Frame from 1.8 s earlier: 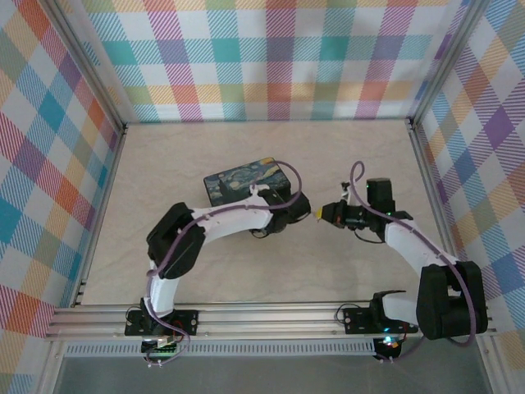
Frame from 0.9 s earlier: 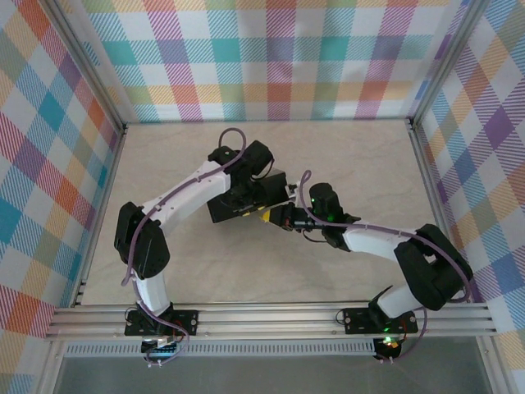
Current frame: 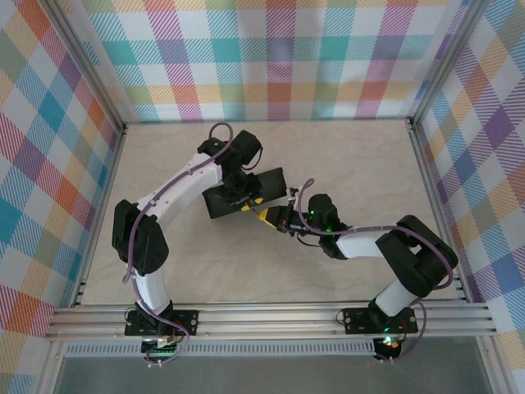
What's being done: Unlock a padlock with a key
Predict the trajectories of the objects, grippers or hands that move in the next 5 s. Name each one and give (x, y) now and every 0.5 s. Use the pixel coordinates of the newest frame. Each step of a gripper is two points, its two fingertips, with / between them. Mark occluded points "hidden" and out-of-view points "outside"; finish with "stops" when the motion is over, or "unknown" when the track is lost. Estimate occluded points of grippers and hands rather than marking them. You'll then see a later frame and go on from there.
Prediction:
dark tin box with painted lid: (244, 192) (244, 192) (244, 192) (244, 191) (244, 191) (243, 191) (243, 191) (241, 190) (240, 190) (238, 188) (233, 187)
small metal padlock: (250, 203) (250, 202) (250, 201) (250, 201) (250, 200) (250, 200) (250, 200) (248, 199) (245, 199) (244, 196) (240, 195)
small silver keys on a ring: (257, 213) (258, 212) (257, 211) (258, 210) (259, 210) (258, 209) (257, 209) (256, 207) (254, 205) (253, 203) (247, 203)
robot's left gripper: (251, 205)/(258, 202) (252, 205)/(258, 202) (252, 206)/(259, 202) (252, 205)/(259, 201) (252, 204)/(258, 200) (252, 205)/(259, 201) (252, 204)/(259, 201) (250, 204)/(257, 200) (248, 203)/(255, 199) (248, 200)/(254, 196) (243, 199)/(249, 195)
robot's right gripper: (262, 210)/(262, 210) (263, 208)/(263, 208) (263, 205)/(263, 205) (262, 203)/(262, 203) (265, 206)/(265, 206) (265, 204)/(265, 204) (265, 203)/(265, 203) (263, 200)/(263, 200) (262, 198)/(262, 198) (259, 196)/(259, 196) (251, 197)/(251, 197)

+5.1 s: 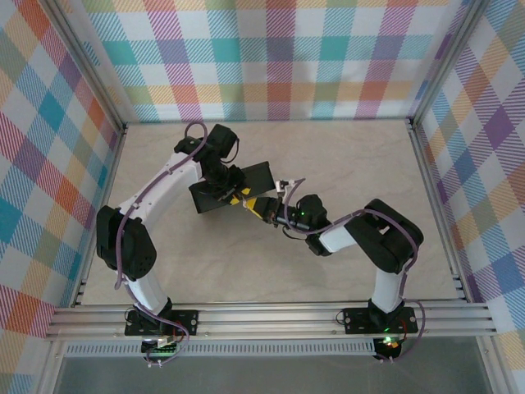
dark tin box with painted lid: (232, 187) (233, 187) (232, 185) (231, 184) (229, 185) (228, 185) (224, 184) (221, 183) (221, 186) (223, 187) (226, 189)
small metal padlock: (239, 195) (239, 194) (237, 193) (235, 192) (234, 192) (234, 191) (229, 190) (227, 190) (230, 192) (232, 193) (234, 194)
small silver keys on a ring: (245, 204) (245, 203) (245, 201) (245, 199) (244, 198) (243, 198) (237, 197) (232, 202) (237, 207) stops
robot's left gripper: (242, 199)/(248, 194) (242, 199)/(248, 195) (241, 197)/(247, 194) (239, 196)/(245, 192) (238, 196)/(244, 192) (237, 195)/(243, 191) (233, 193)/(238, 189) (230, 193)/(235, 189) (234, 195)/(239, 191) (237, 197)/(242, 194) (237, 198)/(243, 194)
robot's right gripper: (249, 198)/(249, 198) (251, 195)/(251, 195) (250, 192)/(250, 192) (252, 187)/(252, 187) (250, 187)/(250, 187) (249, 188)/(249, 188) (242, 186)/(242, 186) (235, 189)/(235, 189) (238, 187)/(238, 187) (250, 181)/(250, 181) (257, 188)/(259, 192)

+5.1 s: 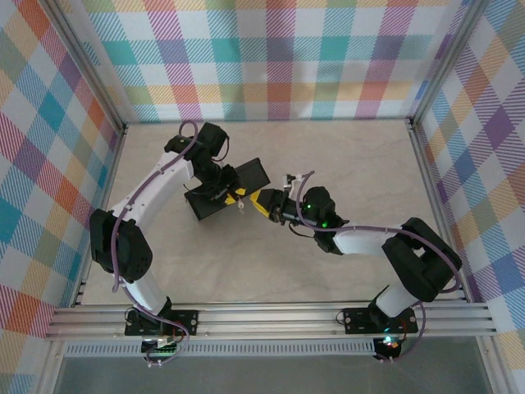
dark tin box with painted lid: (226, 189) (227, 189) (227, 189) (226, 189) (226, 189) (225, 188) (224, 187) (222, 185) (220, 184) (217, 182) (213, 178)
small metal padlock: (234, 195) (234, 195) (234, 195) (234, 194) (233, 194) (233, 194) (232, 193) (229, 190) (226, 183) (221, 172) (216, 165)
small silver keys on a ring: (240, 205) (241, 206) (240, 206) (240, 204) (240, 203) (242, 201) (240, 198) (237, 196) (235, 192) (231, 184) (226, 174)
robot's left gripper: (238, 198)/(243, 194) (238, 198)/(243, 194) (238, 198)/(243, 194) (238, 198)/(243, 194) (237, 198)/(242, 194) (237, 198)/(242, 194) (235, 198)/(240, 194) (237, 196)/(237, 196) (233, 191)/(233, 191) (206, 172)/(208, 171) (176, 166)/(193, 160)
robot's right gripper: (254, 191)/(256, 196) (246, 202)/(248, 205) (243, 200)/(244, 203) (243, 200)/(243, 201) (245, 198)/(245, 198) (250, 195)/(250, 195) (246, 194)/(246, 194) (241, 189)/(241, 189) (240, 183)/(240, 183) (236, 177)/(236, 177) (228, 165)/(228, 165)

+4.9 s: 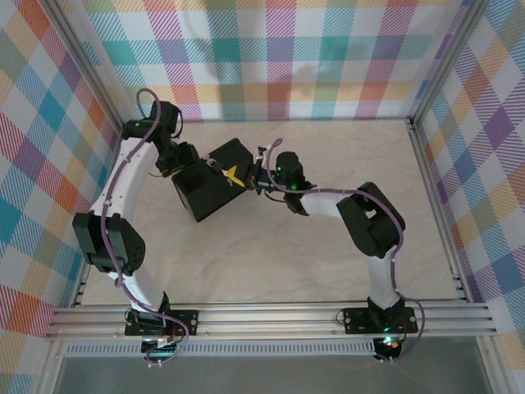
dark tin box with painted lid: (213, 179) (211, 172) (227, 173) (244, 185) stops
small metal padlock: (216, 166) (215, 160) (232, 161) (253, 172) (249, 172) (249, 172) hidden (249, 172) stops
small silver keys on a ring: (226, 175) (224, 168) (241, 170) (265, 177) (262, 175) stops
robot's left gripper: (178, 169)/(195, 164) (190, 157)/(205, 153) (215, 162)/(225, 160) (235, 176)/(246, 177) (225, 175)/(237, 176) (226, 157)/(239, 161) (247, 161)/(256, 173) (251, 161)/(253, 177) (251, 164)/(251, 178) stops
robot's right gripper: (231, 167)/(231, 167) (227, 162)/(227, 162) (243, 163)/(243, 164) (272, 171)/(273, 172) (270, 169)/(272, 171) (269, 169)/(272, 171) (270, 169)/(273, 171) (270, 171)/(274, 173) (269, 168)/(272, 171) (265, 168)/(268, 170) (261, 168)/(263, 169)

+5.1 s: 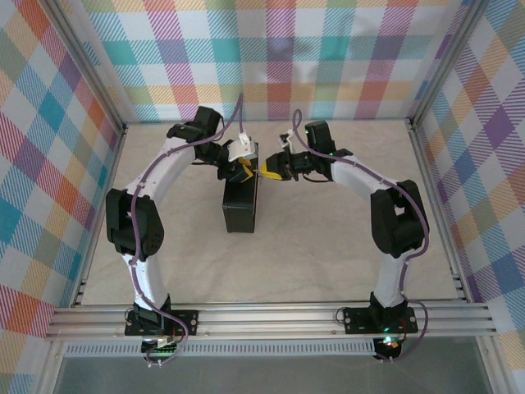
robot's right gripper: (261, 168)/(263, 170) (264, 166)/(267, 168) (264, 167)/(266, 169) (260, 168)/(260, 169) (255, 166)/(255, 166) (266, 163)/(269, 166) (278, 167)/(281, 160) (266, 166)/(268, 158) (265, 166)/(266, 160) (265, 165)/(265, 163) (265, 166)/(265, 166)

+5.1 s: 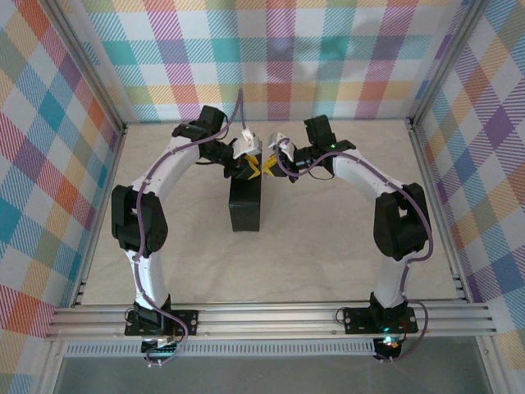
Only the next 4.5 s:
dark tin box with painted lid: (246, 185) (246, 185) (246, 185) (246, 185) (246, 185) (246, 185) (247, 184) (244, 182) (239, 178) (236, 173)
small metal padlock: (255, 169) (257, 169) (256, 168) (256, 169) (256, 169) (255, 168) (254, 167) (247, 164) (238, 160) (235, 155)
small silver keys on a ring: (264, 172) (265, 171) (266, 171) (265, 171) (265, 172) (265, 171) (265, 171) (257, 169) (250, 167) (247, 164)
robot's left gripper: (260, 166)/(260, 173) (261, 166)/(261, 172) (259, 159)/(261, 172) (240, 139)/(248, 149) (213, 154)/(228, 155) (214, 165)/(228, 166) (214, 170)/(229, 171) (221, 183)/(234, 182) (231, 186)/(241, 186) (214, 176)/(227, 173)
robot's right gripper: (265, 166)/(265, 166) (266, 165)/(266, 165) (264, 161)/(264, 161) (263, 165)/(265, 156) (260, 167)/(261, 153) (258, 172)/(258, 160) (257, 166)/(259, 160) (253, 160)/(257, 160) (240, 157)/(246, 157) (239, 147)/(245, 148)

